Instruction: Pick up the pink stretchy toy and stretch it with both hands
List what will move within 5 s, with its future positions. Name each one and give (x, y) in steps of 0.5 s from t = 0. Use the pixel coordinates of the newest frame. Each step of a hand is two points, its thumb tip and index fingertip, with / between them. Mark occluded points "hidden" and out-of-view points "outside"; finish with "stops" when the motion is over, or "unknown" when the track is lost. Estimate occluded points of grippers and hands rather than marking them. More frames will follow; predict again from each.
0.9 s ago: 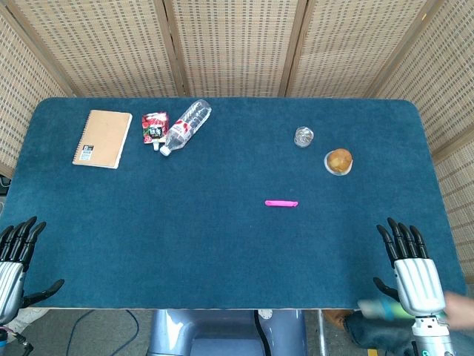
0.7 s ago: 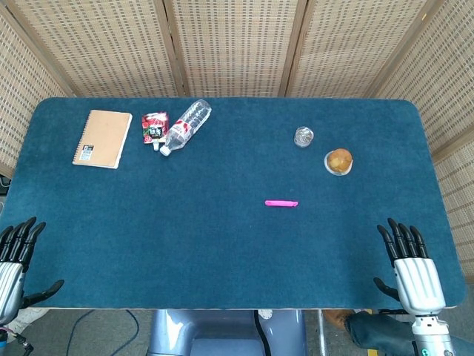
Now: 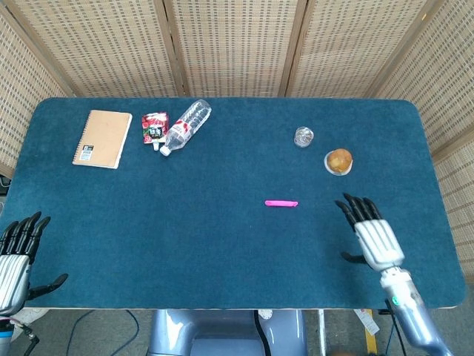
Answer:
pink stretchy toy: (281, 203) (281, 203) (281, 203) (281, 203) (281, 204) (281, 206) (275, 205) (258, 208) (237, 208) (229, 205) (227, 206)
left robot hand: (67, 274)/(50, 217) (70, 268)/(55, 212) (70, 266)/(54, 210) (69, 265)/(53, 209) (68, 264)/(52, 208) (69, 263)/(52, 208) (70, 263)/(53, 208) (91, 247)/(87, 196) (147, 221)/(154, 190) (195, 211)/(204, 190) (210, 207)/(216, 195)
right robot hand: (341, 254)/(335, 201) (301, 223)/(295, 192) (288, 217)/(284, 197) (286, 213)/(284, 198) (285, 210)/(283, 200) (284, 210)/(282, 201) (278, 209)/(277, 201) (261, 212)/(260, 203) (241, 212)/(240, 204) (232, 210)/(232, 201) (230, 212)/(230, 203)

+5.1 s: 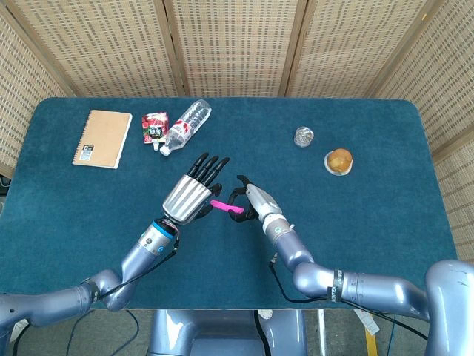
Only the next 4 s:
pink stretchy toy: (227, 207) (226, 209) (227, 210) (227, 211) (226, 208) (222, 204) (210, 197) (197, 186) (82, 171)
left robot hand: (212, 206)/(217, 196) (217, 210)/(220, 202) (218, 211)/(221, 204) (218, 212)/(220, 205) (213, 210)/(213, 203) (193, 207)/(193, 199) (154, 200)/(153, 193) (100, 186)/(97, 179) (49, 181)/(44, 174)
right robot hand: (230, 212)/(230, 204) (229, 214)/(229, 206) (229, 215)/(229, 207) (230, 215)/(230, 207) (237, 212)/(237, 205) (250, 208)/(249, 201) (267, 201)/(266, 194) (296, 197)/(296, 190) (337, 205)/(337, 196)

